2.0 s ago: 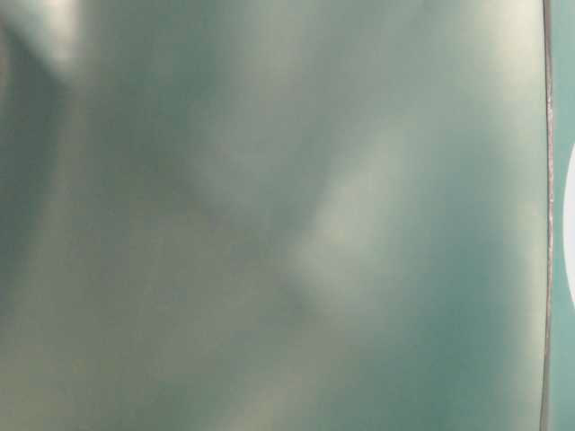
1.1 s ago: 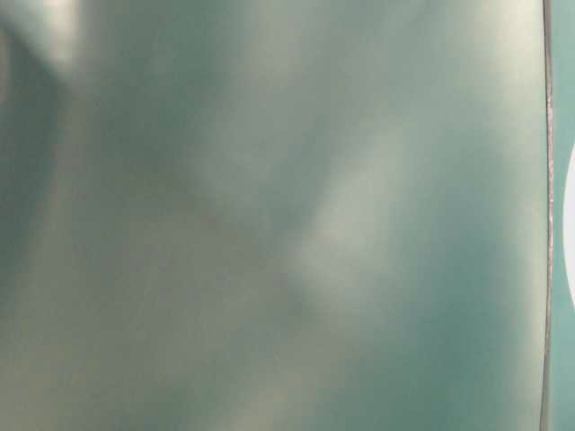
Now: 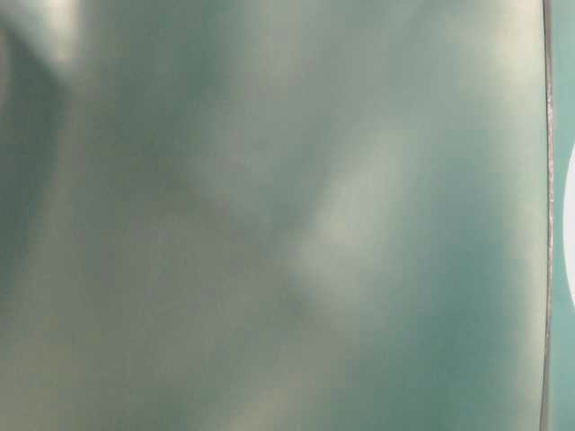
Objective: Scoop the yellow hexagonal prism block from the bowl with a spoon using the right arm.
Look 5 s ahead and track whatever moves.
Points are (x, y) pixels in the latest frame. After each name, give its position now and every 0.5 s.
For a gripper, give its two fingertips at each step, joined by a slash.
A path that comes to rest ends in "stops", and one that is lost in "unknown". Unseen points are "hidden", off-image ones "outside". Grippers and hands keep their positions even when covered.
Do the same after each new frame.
red plastic spoon: hidden hidden hidden hidden hidden hidden hidden hidden (565, 60) (566, 88) hidden
robot's right gripper: outside outside outside outside outside outside outside outside (508, 32)/(505, 54) (534, 82)/(530, 91) outside/(570, 112)

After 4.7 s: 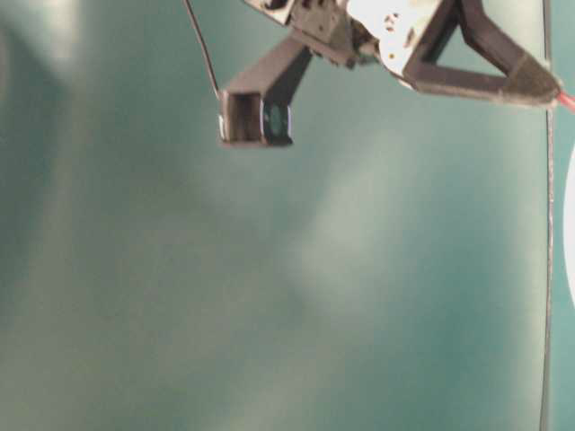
red plastic spoon: (567, 101) hidden hidden (555, 215) (549, 179) (540, 125) (539, 81) (541, 130) (543, 179) (542, 190) (537, 118)
robot's right gripper: (548, 93)/(542, 101) outside outside outside/(568, 198) (458, 169)/(464, 163) (504, 96)/(506, 91) outside/(566, 89) outside outside (490, 196)/(486, 185) (539, 110)/(528, 104)

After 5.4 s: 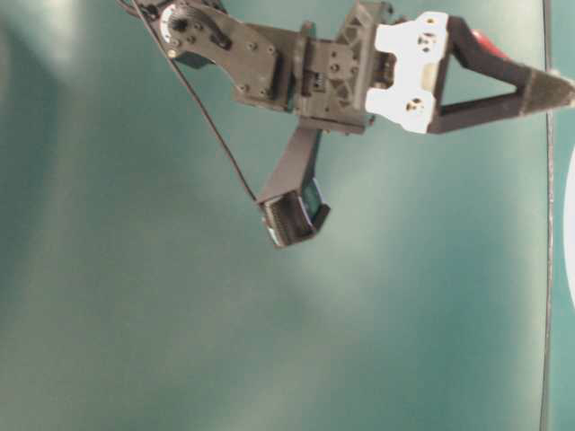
red plastic spoon: (535, 75) (543, 88) (548, 148) (536, 185) (537, 146) (533, 111) (553, 94) (548, 148) (530, 190) (526, 200) (532, 202)
white bowl: (570, 224) (570, 224) (569, 221) (567, 213) (570, 225) (570, 226) (570, 226) (568, 221) (567, 215) stops
robot's right gripper: (565, 106)/(551, 100) outside outside/(573, 202) (541, 242)/(533, 224) (521, 143)/(514, 130) (571, 137)/(558, 125) outside outside (564, 254)/(553, 232) (560, 262)/(549, 239) (556, 256)/(547, 234)

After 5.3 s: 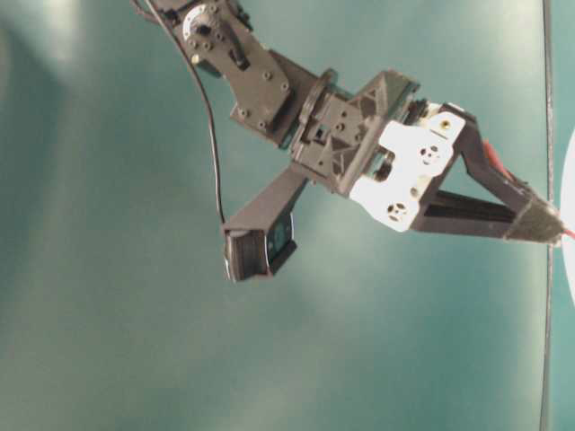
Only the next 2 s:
red plastic spoon: (535, 204) (538, 213) (517, 228) (486, 202) (483, 195)
yellow hexagonal block: hidden hidden (518, 282) (483, 254) (480, 249)
robot's right gripper: (549, 251)/(542, 230) (534, 231)/(531, 214) (473, 191)/(480, 183) (460, 144)/(462, 146) (461, 144)/(461, 146)

